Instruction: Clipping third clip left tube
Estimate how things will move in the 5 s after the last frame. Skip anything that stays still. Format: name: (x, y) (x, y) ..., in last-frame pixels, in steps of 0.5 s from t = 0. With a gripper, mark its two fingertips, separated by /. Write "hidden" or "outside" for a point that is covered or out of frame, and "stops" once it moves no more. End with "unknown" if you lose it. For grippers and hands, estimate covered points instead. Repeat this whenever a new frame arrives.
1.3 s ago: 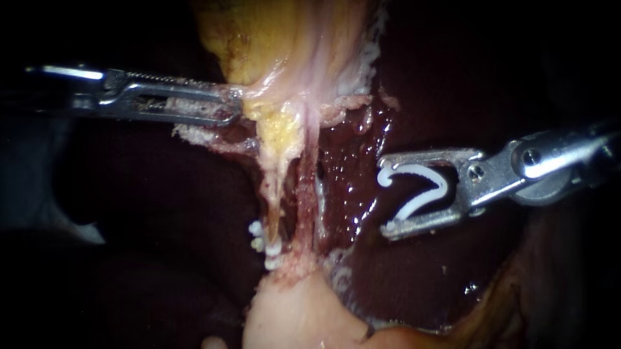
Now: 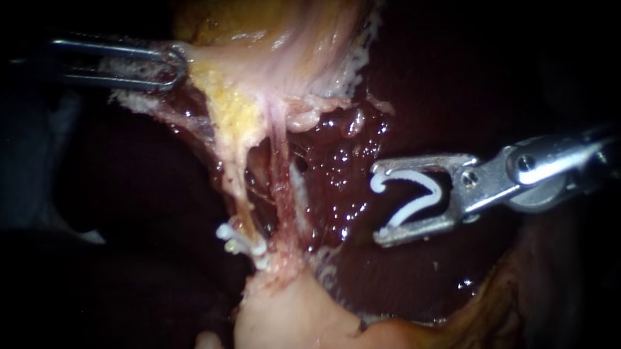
white plastic clip: (409, 196) (356, 203) (312, 200) (289, 201) (270, 203) (242, 200) (229, 180) (224, 167) (227, 168) (231, 174) (228, 182)
right gripper: (374, 168)/(376, 238) (321, 176)/(318, 246) (280, 176)/(273, 242) (257, 178)/(247, 244) (240, 180)/(226, 246) (212, 177)/(208, 234) (197, 159)/(191, 215) (191, 148)/(183, 202) (191, 149)/(181, 204) (194, 155)/(183, 213) (188, 164)/(180, 222)

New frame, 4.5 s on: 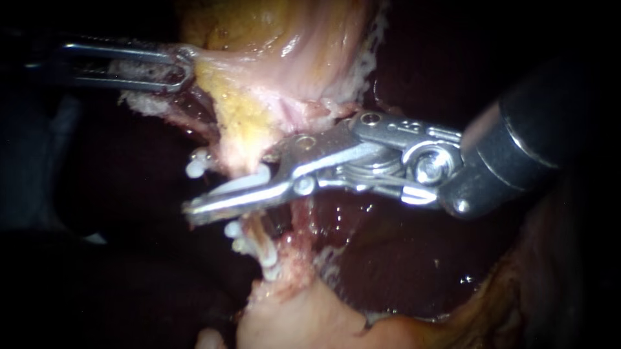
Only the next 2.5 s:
white plastic clip: (231, 174) (228, 182) (224, 186) (220, 191) stops
right gripper: (194, 155)/(183, 213) (188, 164)/(180, 222) (183, 172)/(177, 216) (178, 181)/(173, 206) (174, 189)/(172, 203) (177, 188)/(175, 201)

